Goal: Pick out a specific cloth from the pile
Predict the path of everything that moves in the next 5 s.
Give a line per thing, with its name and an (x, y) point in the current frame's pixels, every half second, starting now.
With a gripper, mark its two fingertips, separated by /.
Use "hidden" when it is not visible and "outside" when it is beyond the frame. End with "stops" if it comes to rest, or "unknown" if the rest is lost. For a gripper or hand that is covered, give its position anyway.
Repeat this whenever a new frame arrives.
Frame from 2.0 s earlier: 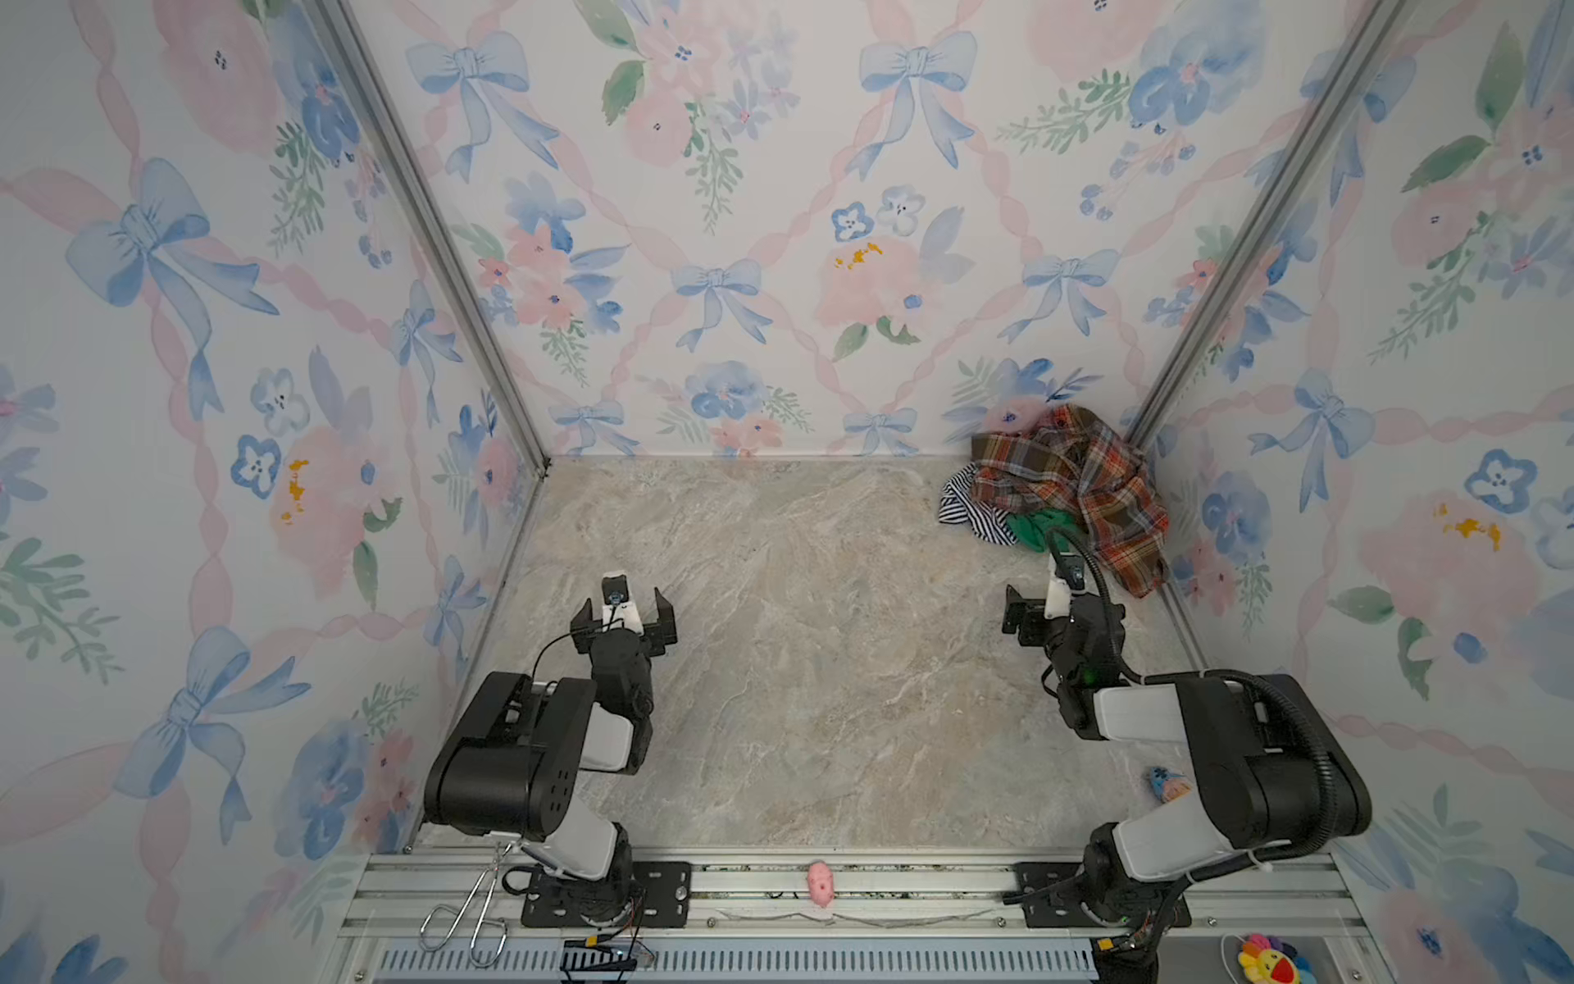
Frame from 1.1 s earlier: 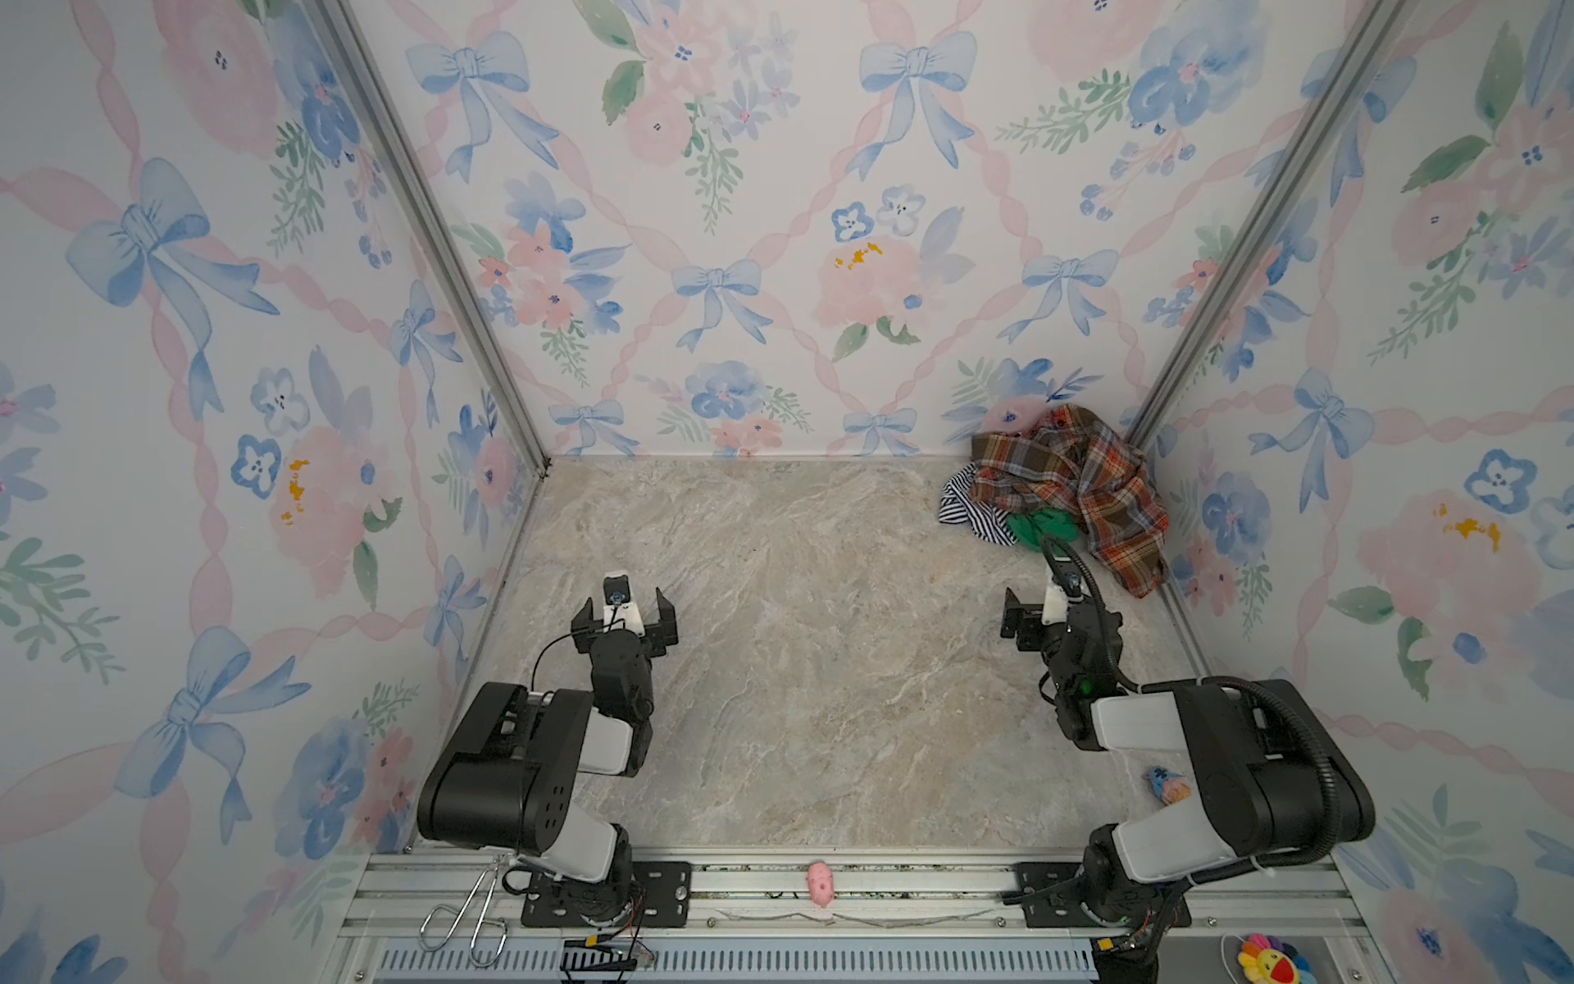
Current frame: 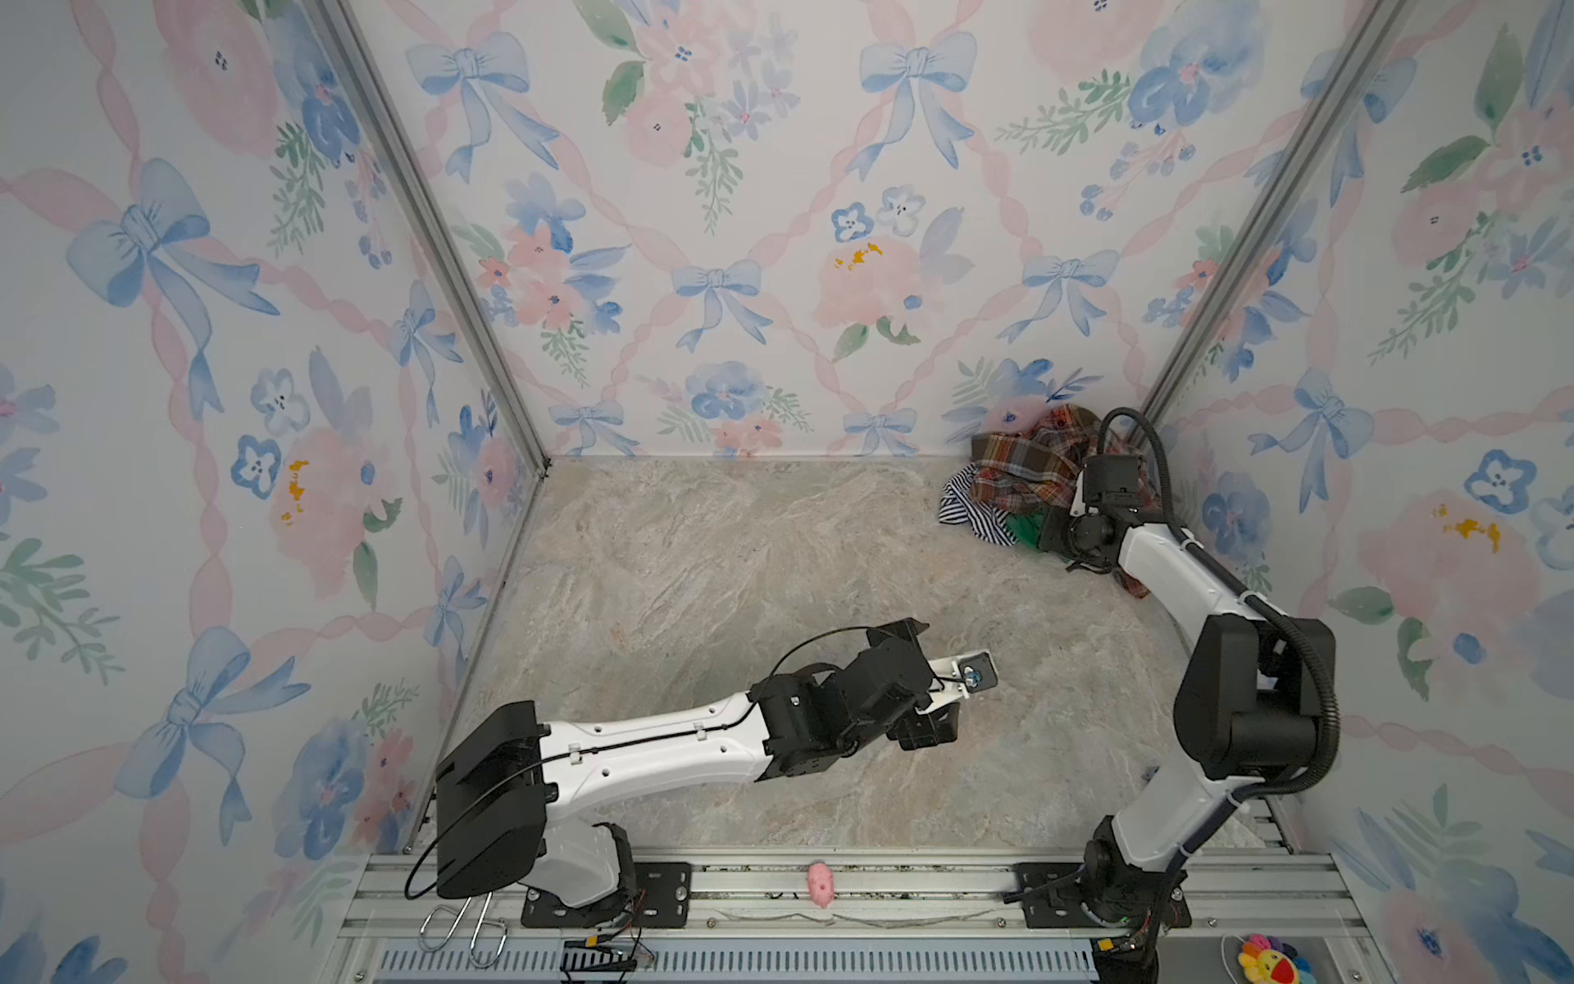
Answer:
green cloth: (1048, 522) (1048, 522) (1048, 522) (1048, 522) (1077, 437) (955, 395) (793, 474) (836, 563) stops
brown plaid cloth: (1085, 487) (1085, 487) (1085, 487) (1085, 487) (1108, 497) (1121, 521) (1106, 524) stops
left gripper: (930, 622)/(957, 716) (904, 604)/(937, 700) (890, 587)/(935, 663) (888, 584)/(935, 658) (886, 581)/(931, 655) (820, 545)/(873, 596) (710, 490)/(774, 499) (738, 503)/(768, 500) (769, 560)/(779, 580) (760, 553)/(770, 573) (772, 551)/(777, 561)
right gripper: (1038, 512)/(1072, 522) (1017, 516)/(1050, 528) (1022, 512)/(1047, 523) (1027, 512)/(1041, 520) (1091, 352)/(1101, 356) (995, 283)/(1006, 286) (872, 405)/(882, 410) (890, 539)/(928, 542) (816, 654)/(866, 630) stops

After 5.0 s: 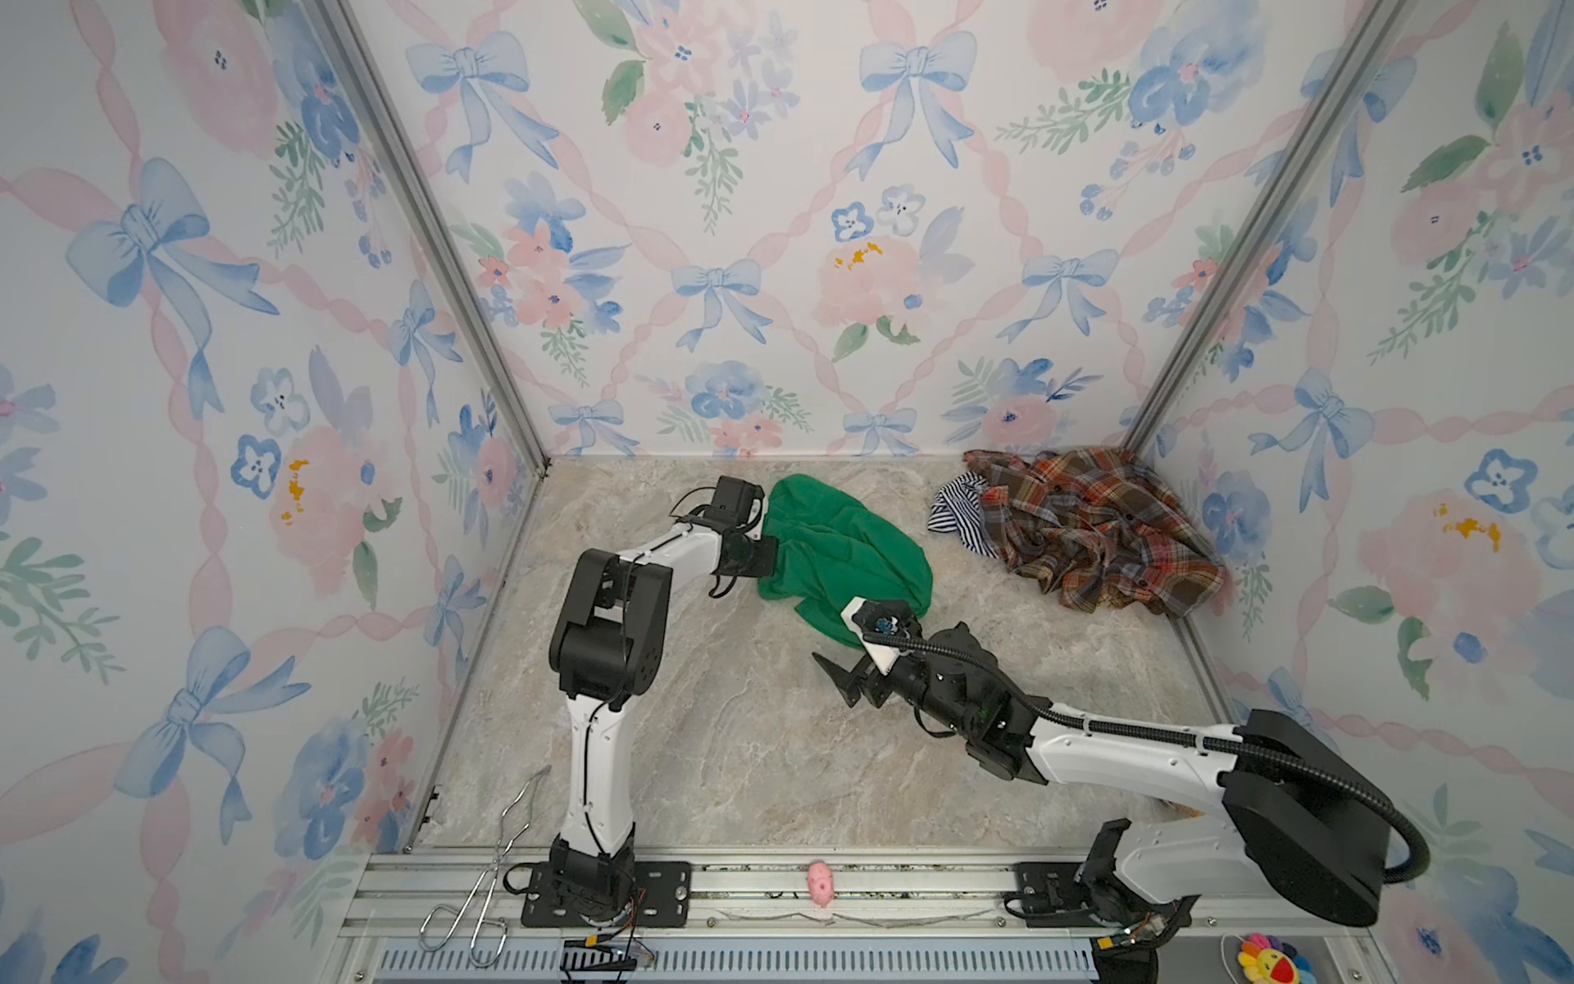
green cloth: (841, 558) (803, 515) (680, 490) (668, 550) (680, 594) (680, 590) (681, 579) (679, 569) (675, 555) (679, 568) (682, 568)
left gripper: (772, 551)/(777, 561) (774, 362)/(782, 367) (659, 264)/(671, 267) (681, 388)/(694, 389) (648, 500)/(669, 499) (646, 572)/(683, 573) (675, 650)/(710, 656) (685, 603)/(700, 607) (677, 515)/(696, 517) (666, 535)/(698, 535) (691, 547)/(728, 551)
right gripper: (812, 652)/(863, 630) (878, 587)/(934, 577) (887, 581)/(952, 574) stops

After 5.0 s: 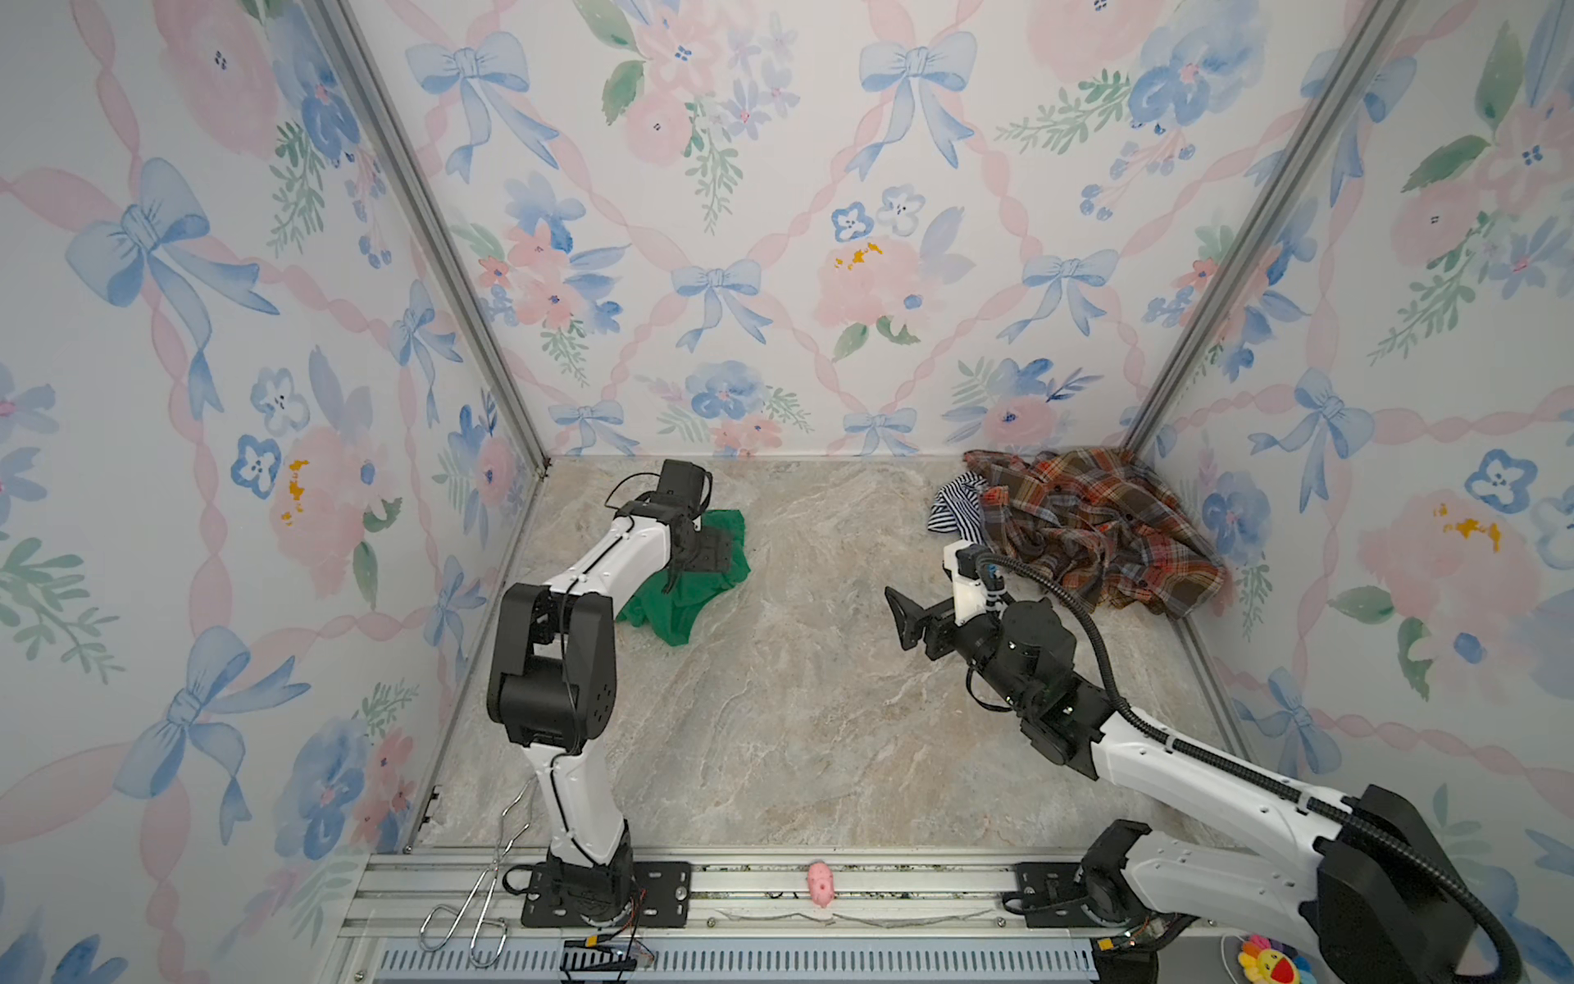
green cloth: (681, 568) (686, 563) (685, 538) (685, 498) (641, 548) stops
left gripper: (691, 546)/(728, 551) (694, 553)/(723, 556) (692, 520)/(710, 524) (684, 481)/(693, 488) (648, 527)/(661, 531) (651, 547)/(672, 548) (642, 525)/(674, 525) (624, 477)/(684, 472) (602, 565)/(684, 560) (602, 588)/(685, 583) (586, 615)/(660, 610)
right gripper: (885, 585)/(952, 578) (885, 585)/(952, 578) (884, 587)/(950, 580) (883, 588)/(949, 581) (883, 588)/(949, 581) (883, 588)/(949, 581) (885, 586)/(951, 579) (908, 575)/(976, 570) (1004, 555)/(1069, 567) (1073, 605)/(1142, 618) (1044, 598)/(1116, 605)

